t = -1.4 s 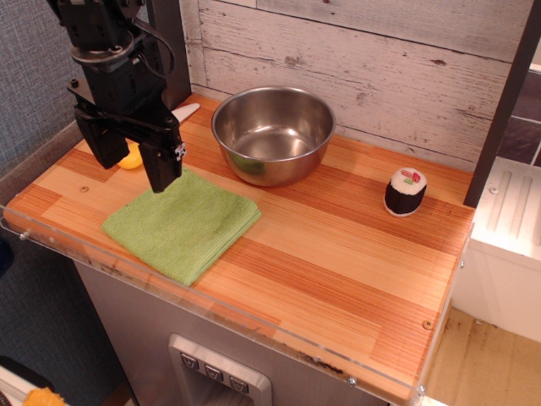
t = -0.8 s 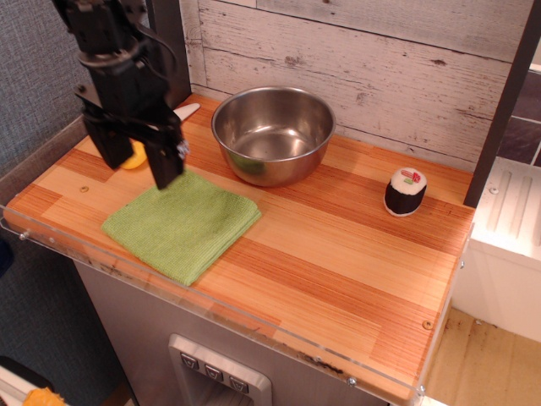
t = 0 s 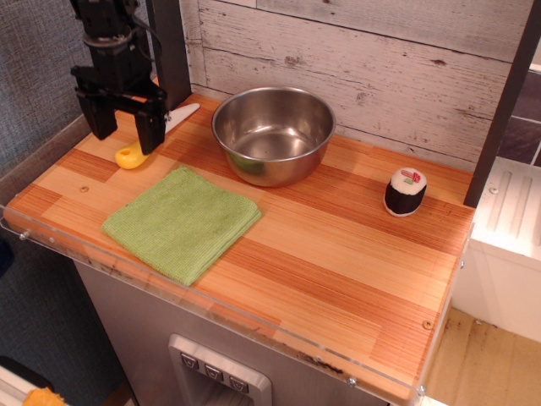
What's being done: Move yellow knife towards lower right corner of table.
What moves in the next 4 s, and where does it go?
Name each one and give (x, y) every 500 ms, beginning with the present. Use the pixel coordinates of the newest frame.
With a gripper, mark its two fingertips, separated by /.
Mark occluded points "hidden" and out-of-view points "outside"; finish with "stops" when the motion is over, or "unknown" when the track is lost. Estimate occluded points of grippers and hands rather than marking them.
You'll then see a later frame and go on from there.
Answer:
yellow-handled toy knife: (153, 139) (153, 139) (153, 140) (138, 105) (208, 90) (265, 165) (323, 240) (323, 259) (325, 263)
black robot gripper: (105, 136)/(150, 151) (115, 148)/(154, 160) (125, 159)/(152, 167) (106, 127)/(138, 136) (166, 122)/(201, 134) (227, 196)/(264, 210) (287, 271)/(326, 286) (284, 288)/(329, 307) (273, 278)/(337, 311)

